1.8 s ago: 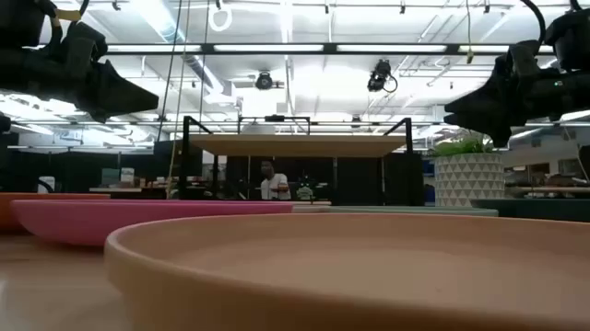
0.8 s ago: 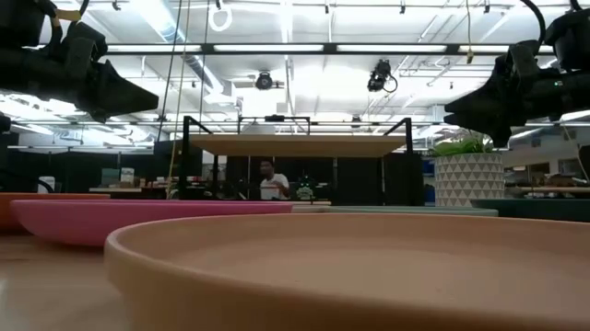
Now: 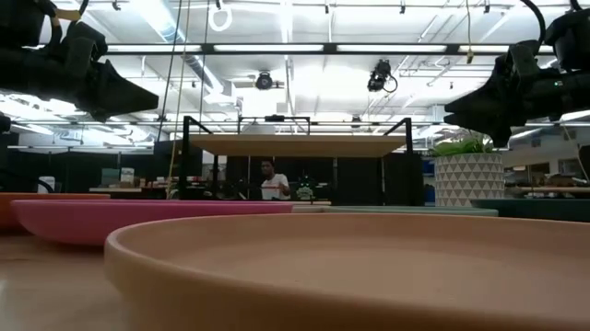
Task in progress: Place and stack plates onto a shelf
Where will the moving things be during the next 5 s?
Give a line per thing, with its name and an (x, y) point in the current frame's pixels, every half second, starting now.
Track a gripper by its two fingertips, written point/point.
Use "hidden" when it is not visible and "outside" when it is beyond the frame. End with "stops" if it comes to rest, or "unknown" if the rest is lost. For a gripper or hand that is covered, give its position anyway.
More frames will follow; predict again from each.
dark green plate: (551, 211) (551, 211) (551, 211) (551, 211) (551, 211) (551, 211) (551, 211) (551, 211) (551, 211) (550, 211) (544, 151)
robot's left gripper: (158, 105)/(159, 100) (161, 67)/(160, 53) (137, 7)/outside outside outside outside outside outside outside stops
robot's right gripper: (444, 108)/(443, 119) (444, 68)/(444, 82) (477, 12)/(469, 30) outside/(445, 9) (409, 2)/(408, 20) (418, 55)/(420, 70) (490, 127)/(489, 135) (538, 157)/(528, 160) outside/(576, 206) outside (588, 146)/(588, 146)

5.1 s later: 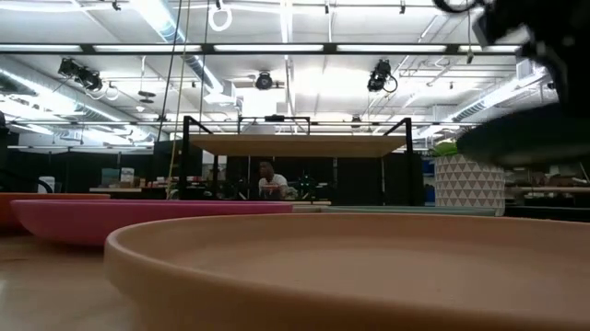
dark green plate: (542, 136) (439, 105) (355, 90) (347, 126) stops
pink plate: (153, 222) (153, 222) (153, 222) (153, 222) (153, 222) (153, 222) (153, 222) (153, 222) (153, 222) (153, 222) (141, 132)
robot's left gripper: outside outside outside outside outside outside (115, 47)/(110, 26) (121, 100)/(110, 88) (137, 190)/(138, 181) (146, 213)/(149, 207) (137, 212)/(137, 211)
robot's right gripper: (577, 116)/(576, 116) (434, 42)/(434, 42) (359, 91)/(359, 91) (356, 129)/(356, 129) (360, 113)/(359, 113) (363, 58)/(363, 63) (372, 23)/(373, 31) outside outside outside outside

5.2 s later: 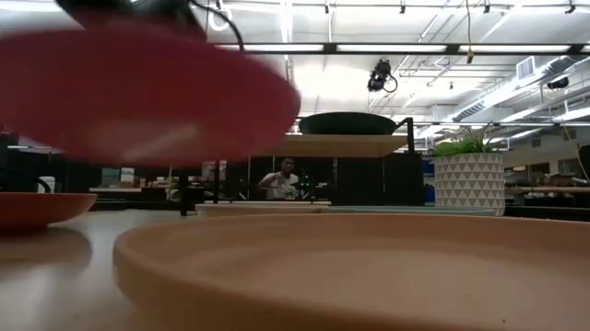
pink plate: (136, 97) (293, 21) (349, 61) (346, 99) (346, 111) (346, 119) stops
robot's left gripper: (158, 163)/(159, 162) (275, 71)/(275, 70) (317, 79)/(318, 78) (312, 111)/(313, 110) (310, 115)/(314, 111) (294, 74)/(297, 66) (206, 48)/(199, 32) (87, 154)/(75, 141) outside outside outside

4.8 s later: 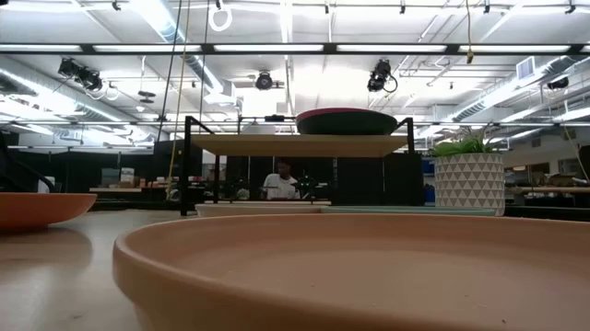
light peach plate: hidden hidden hidden hidden hidden (238, 71) (257, 97) (250, 119) (248, 128) stops
robot's left gripper: outside outside outside outside (144, 83)/(145, 82) (212, 91)/(212, 91) (232, 103)/(232, 102) (228, 124)/(229, 124) (223, 132)/(226, 131) (258, 86)/(260, 79) (239, 57)/(233, 42)

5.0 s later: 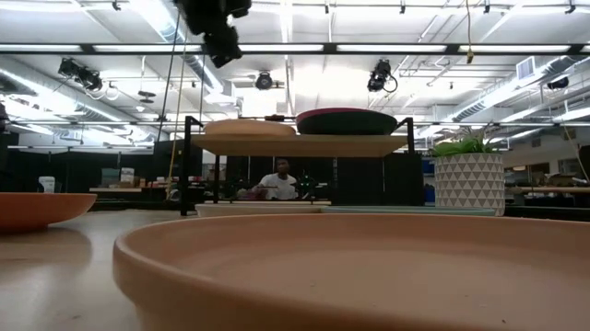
cream plate: (262, 211) (262, 211) (262, 211) (259, 138) (252, 62) (247, 101) (245, 119) stops
robot's left gripper: (239, 57)/(233, 42) (225, 148)/(213, 143) (214, 219)/(199, 223) (191, 171)/(189, 171) (248, 11)/(248, 10) (239, 107)/(239, 107) (244, 90)/(243, 87) (259, 119)/(263, 116) (281, 124)/(285, 121) (287, 126)/(292, 124) (284, 65)/(285, 56)

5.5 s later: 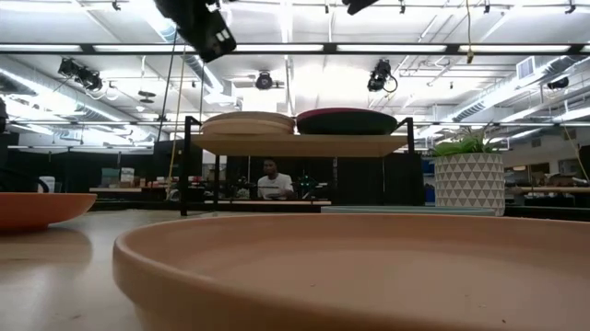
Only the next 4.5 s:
terracotta plate: (386, 277) (386, 277) (386, 277) (386, 277) (386, 277) (369, 223) (320, 153) (265, 82) (249, 101) (248, 114)
robot's left gripper: (203, 52)/(189, 32) (232, 62)/(231, 34) (251, 68)/(268, 37) (262, 149)/(290, 127) (249, 224)/(278, 214) (238, 222)/(239, 222) (247, 69)/(248, 69) (234, 78)/(235, 78) (226, 120)/(226, 120) (251, 91)/(255, 83)
robot's right gripper: (344, 4)/(349, 13) (353, 9)/(358, 20) (352, 7)/(359, 19) outside/(376, 2) outside/(376, 2) outside/(374, 4) outside outside outside/(364, 3) (356, 7)/(363, 15)

